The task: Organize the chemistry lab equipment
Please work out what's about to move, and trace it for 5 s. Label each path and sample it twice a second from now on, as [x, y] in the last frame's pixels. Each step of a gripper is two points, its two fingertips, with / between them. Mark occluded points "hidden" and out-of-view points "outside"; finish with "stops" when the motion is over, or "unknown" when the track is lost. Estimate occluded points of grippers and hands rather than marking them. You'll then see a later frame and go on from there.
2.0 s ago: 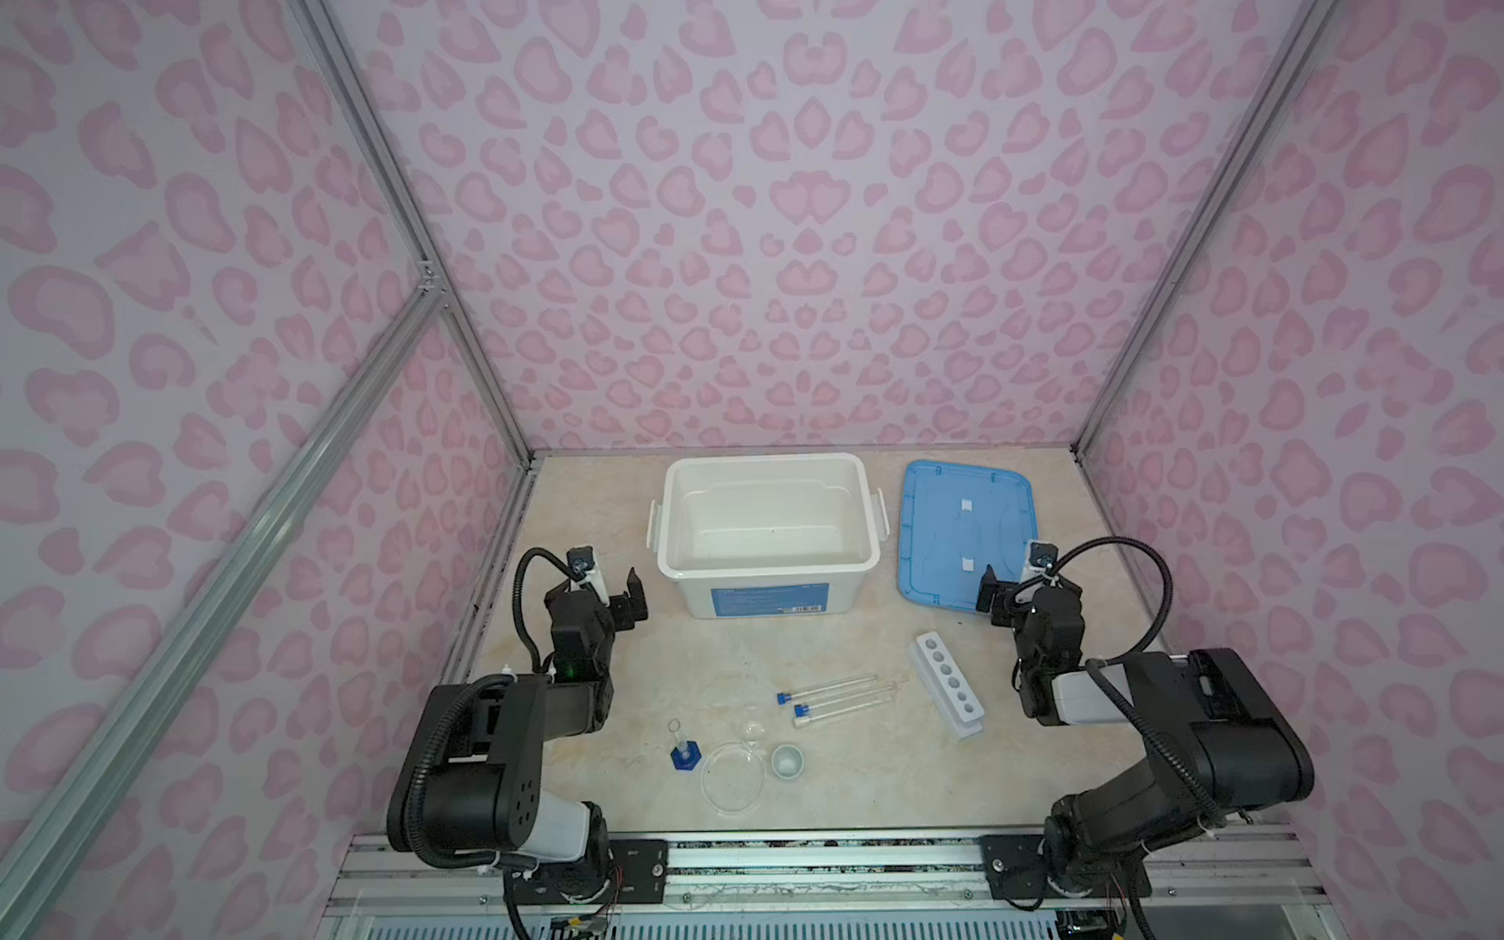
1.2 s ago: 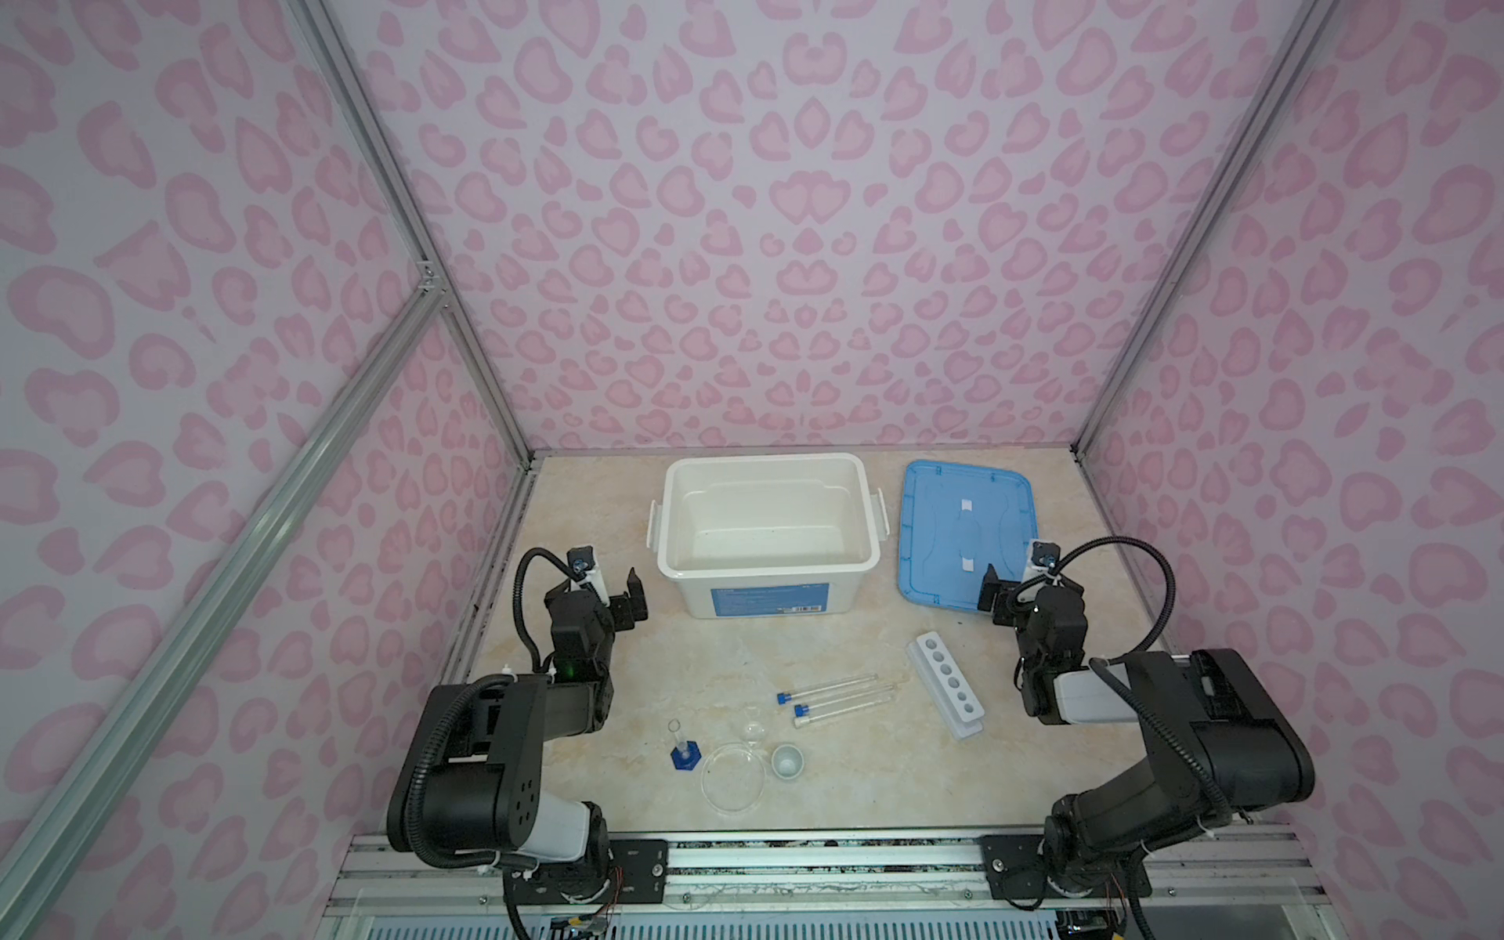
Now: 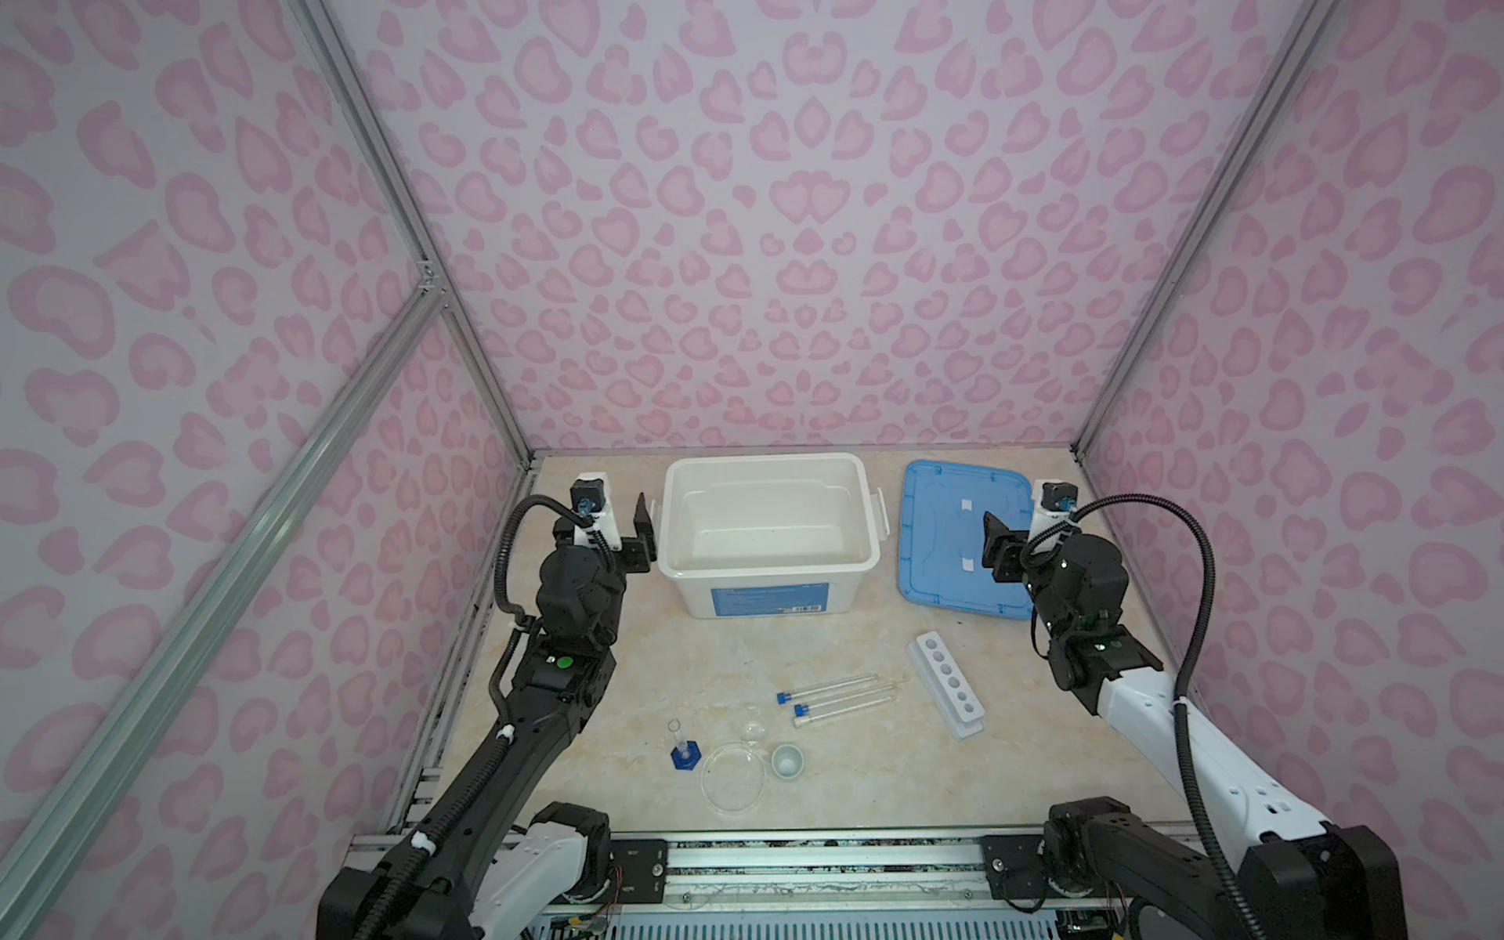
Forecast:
blue-capped test tube: [827, 689] [827, 689] [827, 689] [827, 689] [827, 689] [827, 689] [825, 685] [825, 682] [827, 664] [836, 630] [841, 598]
robot's left gripper: [591, 497]/[643, 496] [686, 513]/[729, 530] [694, 542]/[735, 558] [686, 549]/[728, 563] [681, 548]/[723, 560] [684, 549]/[725, 561] [683, 549]/[724, 560] [682, 549]/[722, 560] [684, 549]/[722, 560] [716, 543]/[748, 560] [769, 550]/[788, 570]
robot's right gripper: [984, 516]/[1031, 515] [871, 648]/[893, 615] [845, 675]/[852, 646] [834, 689]/[836, 662] [825, 689]/[826, 664] [826, 696]/[827, 671] [820, 694]/[821, 674] [819, 690]/[819, 677] [822, 680]/[822, 670] [823, 634]/[826, 625] [825, 592]/[831, 585]

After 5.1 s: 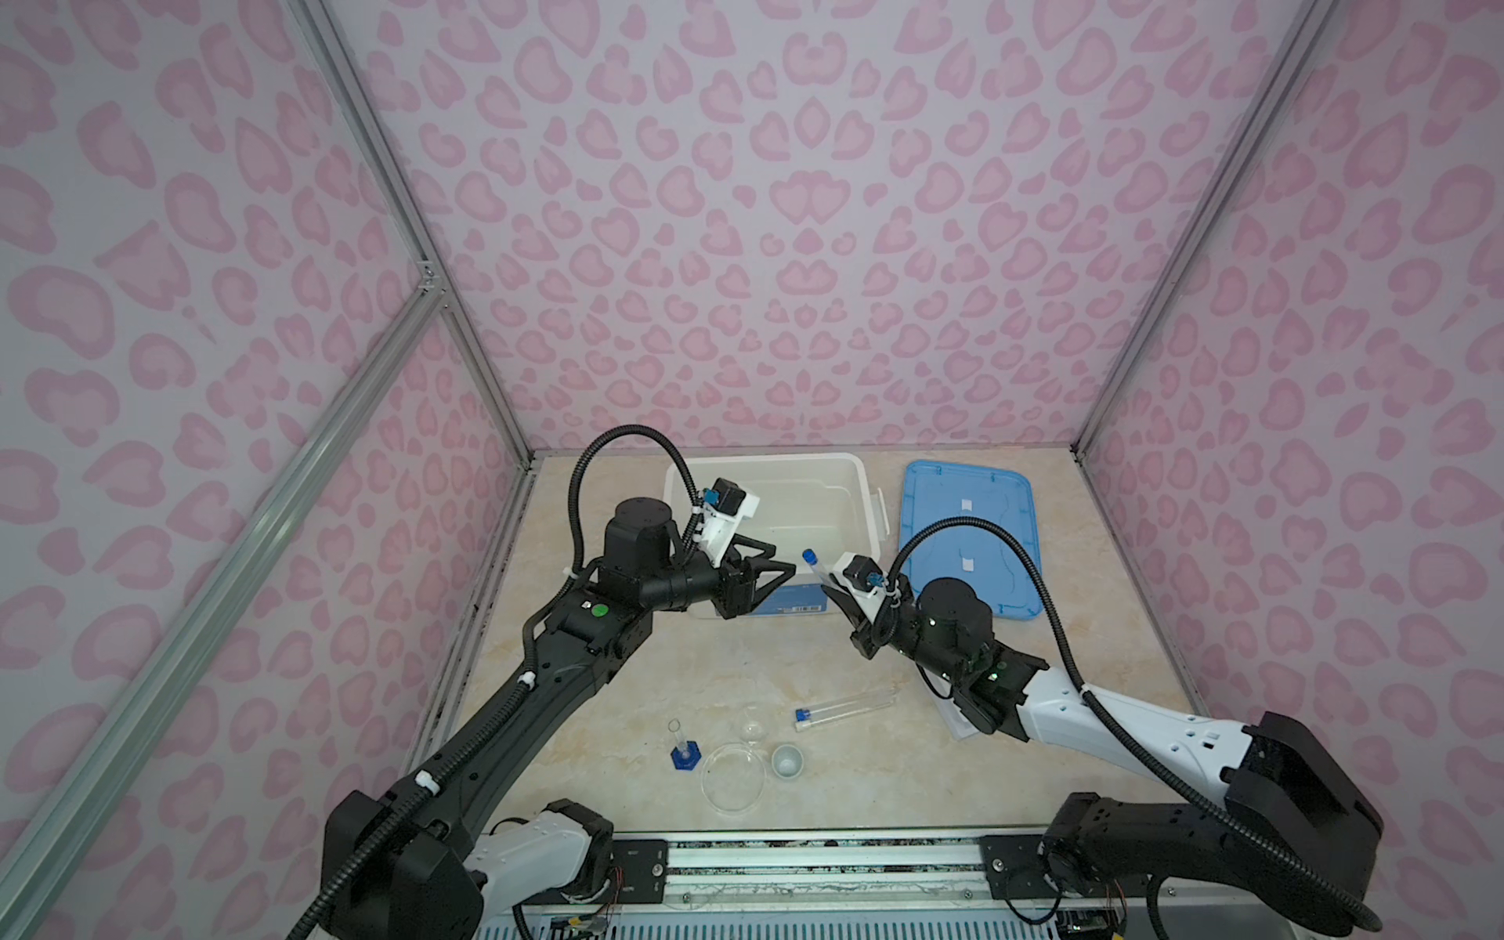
blue-capped test tube: [841, 592] [839, 592] [839, 592] [839, 592] [839, 592] [839, 590] [839, 584] [864, 590] [898, 600] [922, 609] [930, 617]
robot's left gripper: [777, 552]/[795, 571] [801, 552]/[818, 569] [808, 553]/[818, 563] [808, 553]/[818, 563] [810, 553]/[817, 560] [811, 552]/[818, 558] [811, 543]/[818, 550] [846, 548]/[853, 556] [892, 569]/[898, 578] [929, 577]/[935, 586] [945, 586]/[950, 596]
robot's right gripper: [823, 587]/[829, 580] [819, 587]/[825, 581] [819, 589]/[824, 583] [819, 586]/[824, 580] [817, 586]/[822, 580] [817, 588]/[826, 577] [843, 585]/[858, 569] [929, 560]/[948, 552] [962, 567]/[980, 562] [1006, 560]/[1024, 559] [1026, 561]/[1044, 563]

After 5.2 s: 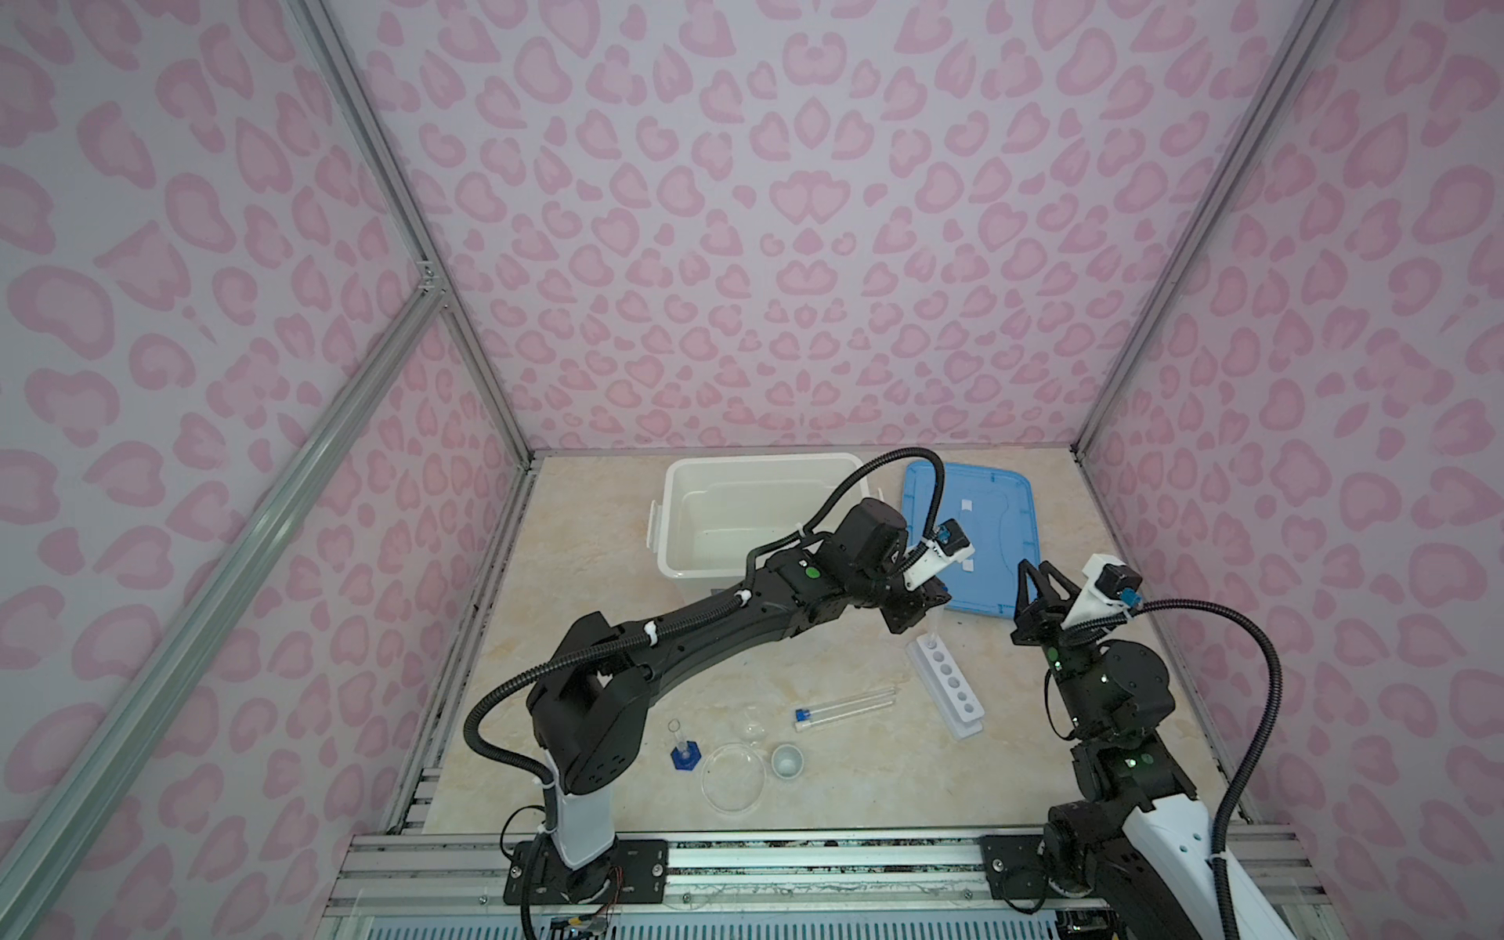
robot's left gripper: [944, 590]/[949, 599] [945, 591]/[950, 601] [946, 596]/[951, 606] [944, 602]/[949, 612] [943, 603]/[948, 613] [942, 601]/[948, 613] [937, 596]/[950, 620] [938, 586]/[952, 612] [879, 531]/[898, 555] [759, 520]/[783, 536] [719, 543]/[743, 554]
robot's right gripper: [1022, 562]/[1039, 564] [1010, 562]/[1027, 563] [1010, 563]/[1027, 563] [1008, 566]/[1025, 567] [1005, 568]/[1022, 568] [1003, 568]/[1023, 569] [1004, 568]/[1025, 568] [1002, 564]/[1024, 564] [976, 550]/[1000, 546] [878, 604]/[896, 583] [849, 663]/[860, 638]

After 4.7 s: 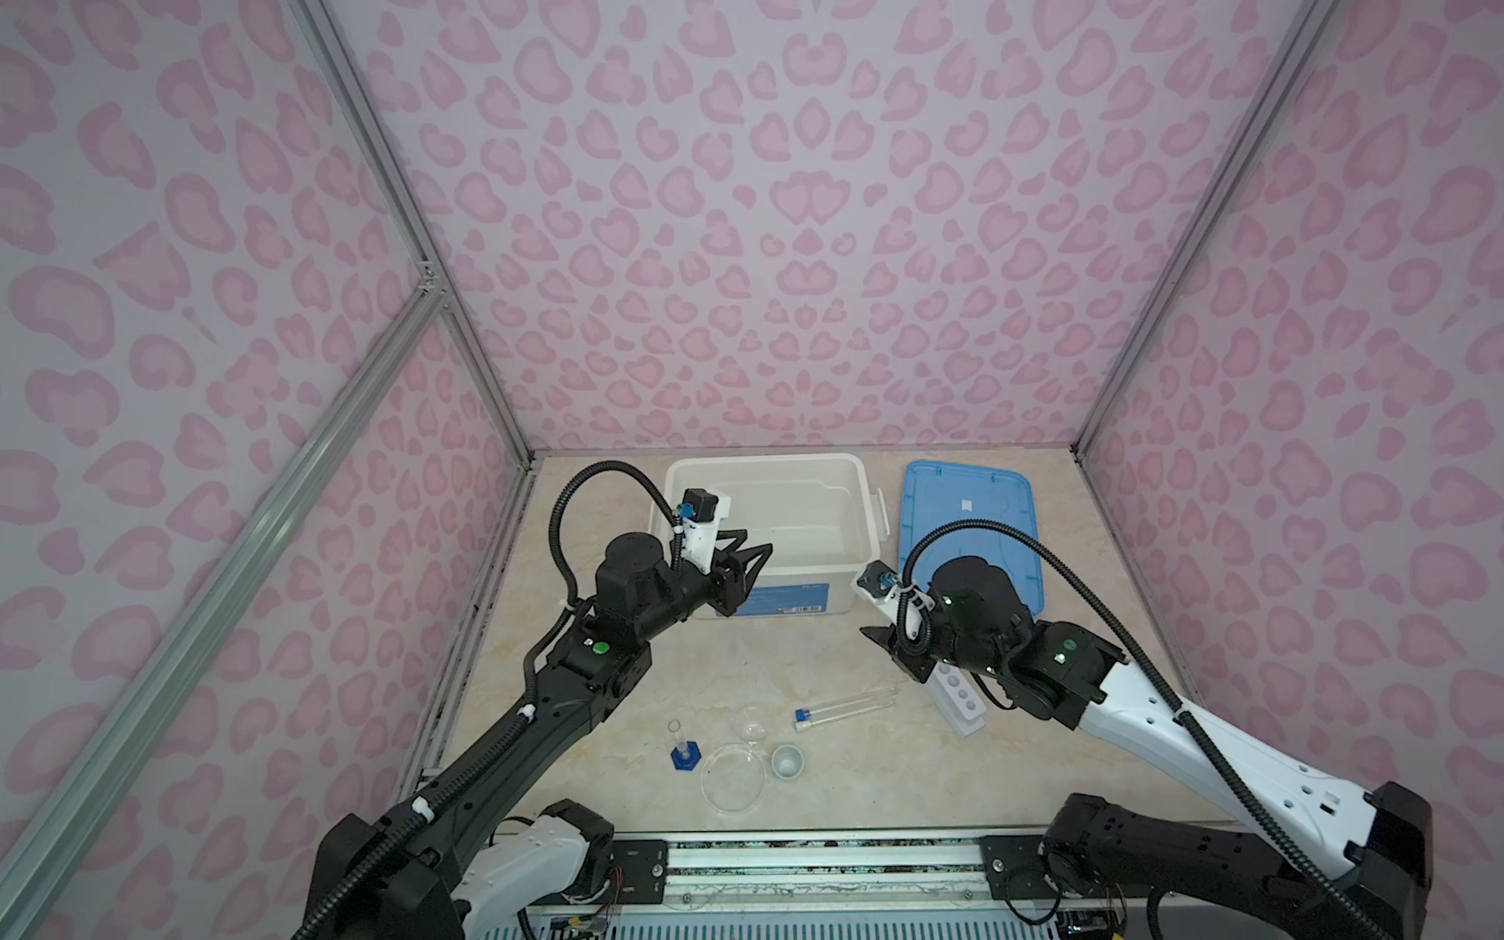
blue-capped test tube: [841, 703] [841, 703] [841, 703] [841, 703] [841, 702] [841, 699] [841, 694] [841, 682] [839, 662] [847, 637] [855, 609]
robot's left gripper: [747, 534]/[770, 548] [717, 543]/[741, 553] [710, 540]/[735, 549] [711, 543]/[735, 550] [711, 542]/[735, 550] [711, 542]/[735, 550] [711, 542]/[735, 550] [712, 541]/[736, 549] [718, 537]/[741, 545] [745, 532]/[765, 543] [790, 545]/[805, 560]
robot's right gripper: [864, 629]/[879, 605] [844, 672]/[852, 647] [850, 701]/[854, 676] [845, 704]/[848, 681] [846, 707]/[848, 686] [845, 707]/[847, 688] [845, 704]/[846, 690] [844, 698]/[845, 688] [839, 673]/[840, 665] [842, 643]/[846, 636] [847, 607]/[852, 601]

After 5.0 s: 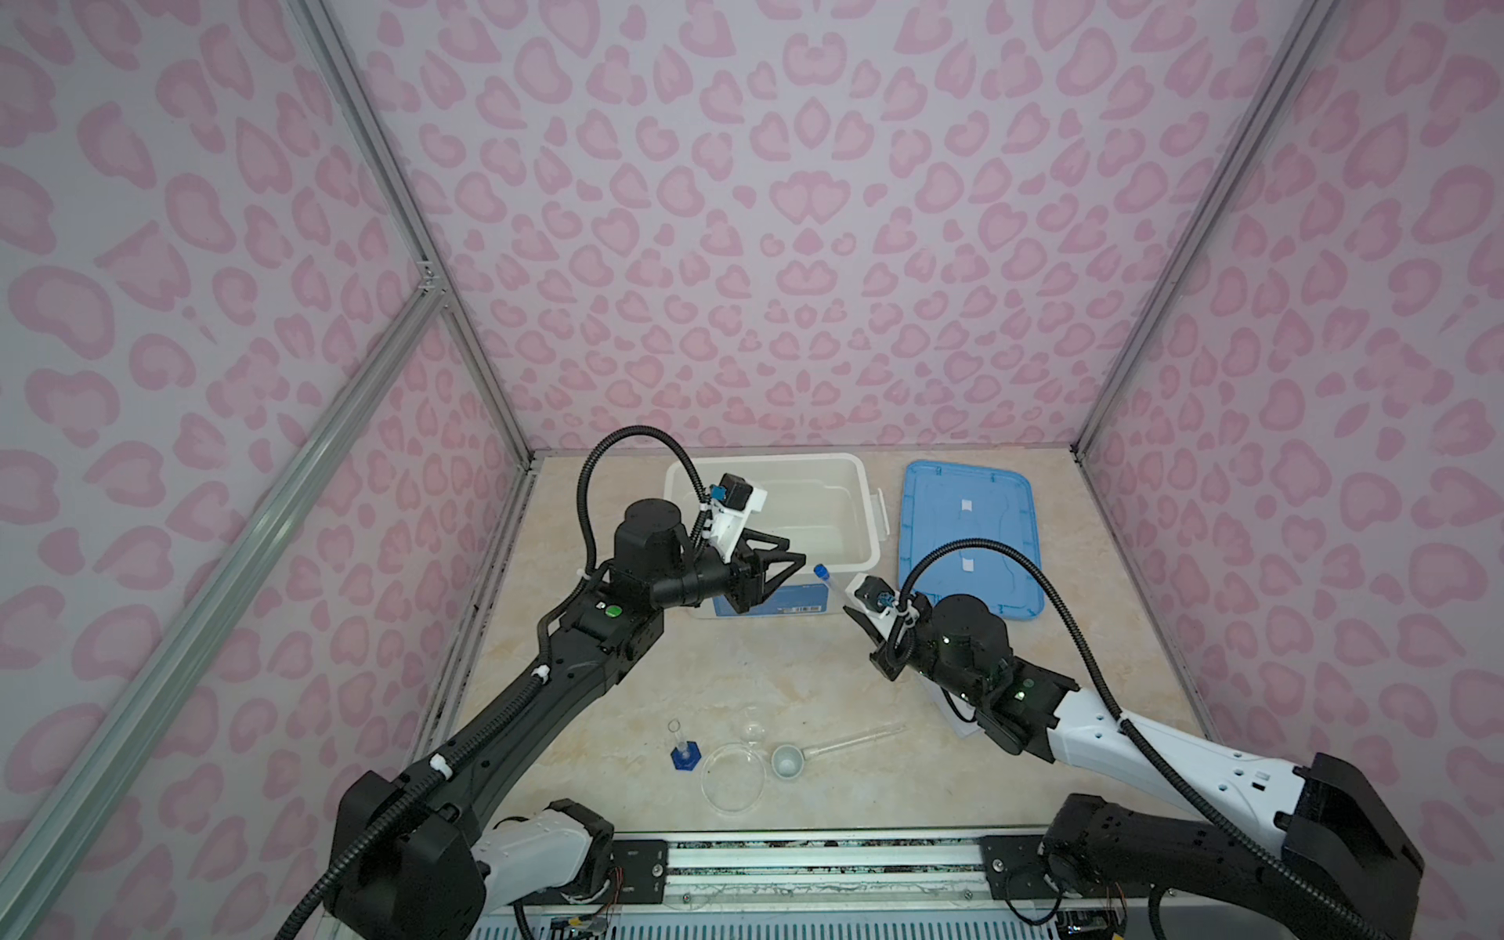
blue-capped test tube: [855, 609] [860, 602] [860, 602] [858, 599] [858, 599] [858, 598] [858, 596] [873, 602] [902, 618] [926, 635] [941, 641]
robot's left gripper: [790, 545]/[805, 560] [824, 546]/[837, 561] [833, 550]/[841, 560] [833, 552]/[840, 561] [833, 552]/[839, 559] [833, 552]/[839, 559] [830, 551]/[836, 559] [853, 552]/[859, 561] [903, 569]/[909, 579] [936, 599]/[941, 610] [956, 611]/[961, 622]
robot's right gripper: [847, 607]/[852, 601] [852, 597]/[857, 591] [851, 592]/[856, 586] [848, 589]/[852, 584] [847, 589]/[852, 583] [845, 589]/[852, 581] [848, 594]/[861, 580] [915, 567]/[931, 556] [995, 551]/[1012, 547] [1002, 557]/[1019, 554] [1002, 560]/[1019, 557]

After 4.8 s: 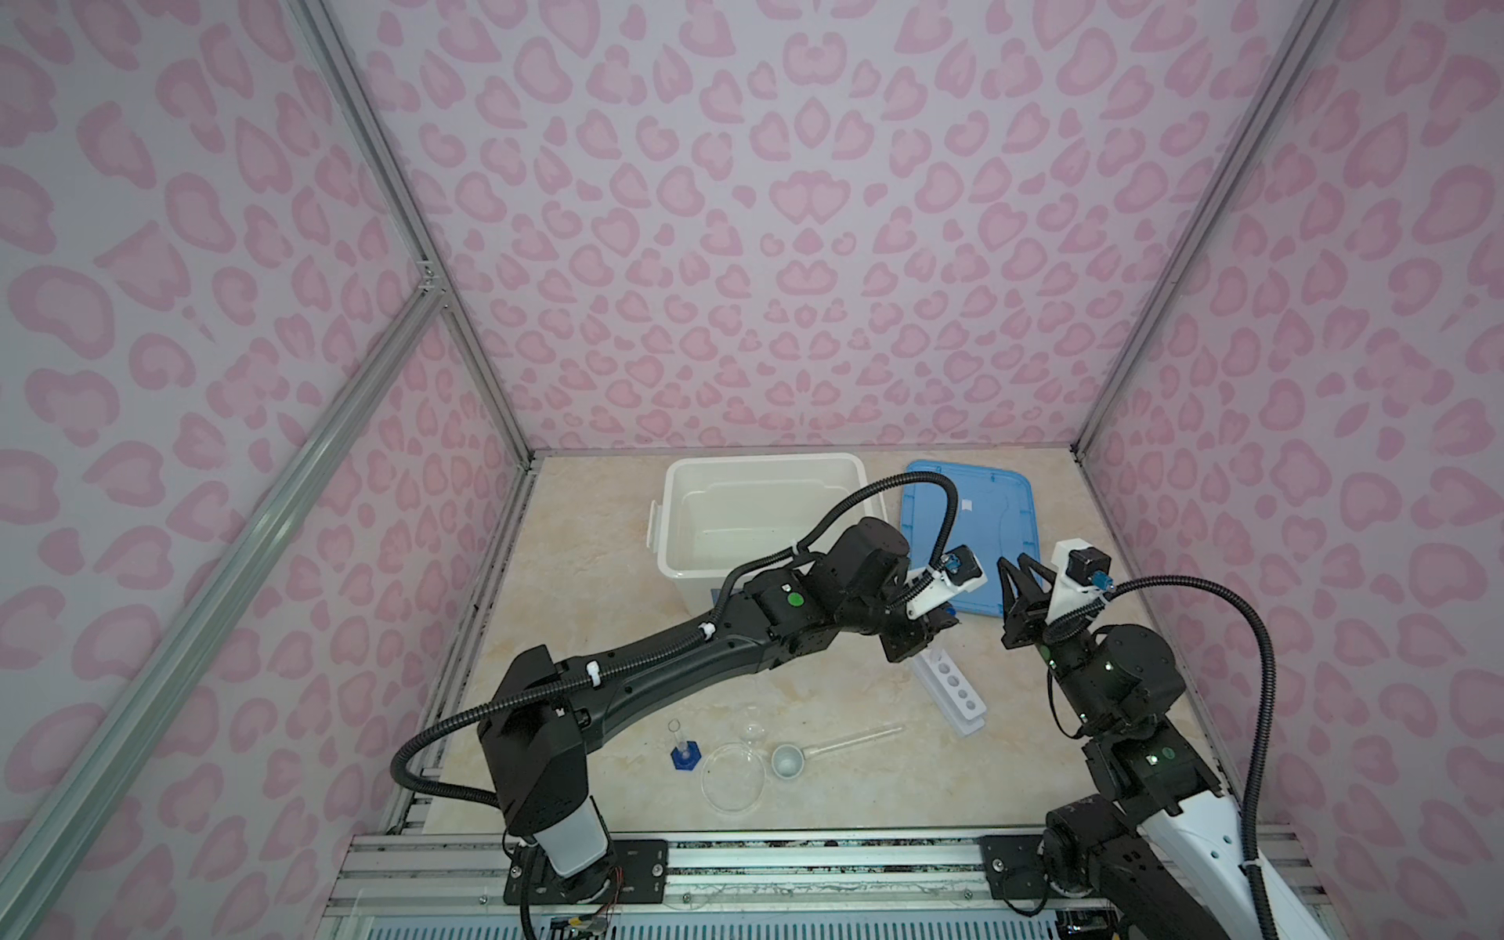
robot's left gripper: [950, 610]/[955, 621] [961, 609]/[966, 620] [961, 610]/[965, 621] [960, 613]/[964, 624] [960, 614]/[965, 625] [956, 617]/[961, 628] [953, 617]/[958, 629] [952, 613]/[961, 630] [953, 598]/[966, 624] [927, 560]/[942, 585] [789, 527]/[809, 543]
robot's right gripper: [1000, 559]/[1017, 557] [1002, 561]/[1019, 558] [1003, 560]/[1020, 557] [1002, 561]/[1019, 558] [1002, 561]/[1019, 558] [1000, 562]/[1017, 559] [1000, 562]/[1017, 559] [1000, 562]/[1016, 559] [998, 560]/[1015, 557] [975, 556]/[994, 551] [877, 611]/[893, 592]

